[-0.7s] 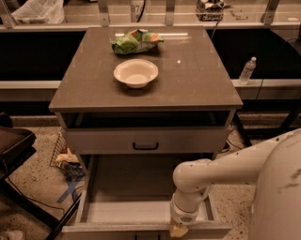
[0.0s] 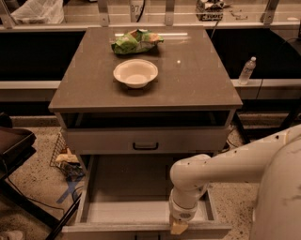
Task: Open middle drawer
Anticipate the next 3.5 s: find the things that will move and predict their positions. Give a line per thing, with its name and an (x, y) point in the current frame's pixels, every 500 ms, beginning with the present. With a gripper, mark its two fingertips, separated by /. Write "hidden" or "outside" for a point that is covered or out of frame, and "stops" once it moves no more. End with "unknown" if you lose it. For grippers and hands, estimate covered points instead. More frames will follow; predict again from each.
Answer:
gray drawer with black handle: (147, 197) (147, 197) (147, 197) (147, 197) (147, 200) (147, 206) (147, 208) (147, 209)
robot gripper: (175, 234)/(174, 230) (176, 215)/(175, 211) (177, 213)/(176, 209) (178, 219)/(175, 216) (178, 226)/(175, 223) (179, 233)/(175, 229) (180, 236)/(176, 232) (180, 236)/(176, 233)

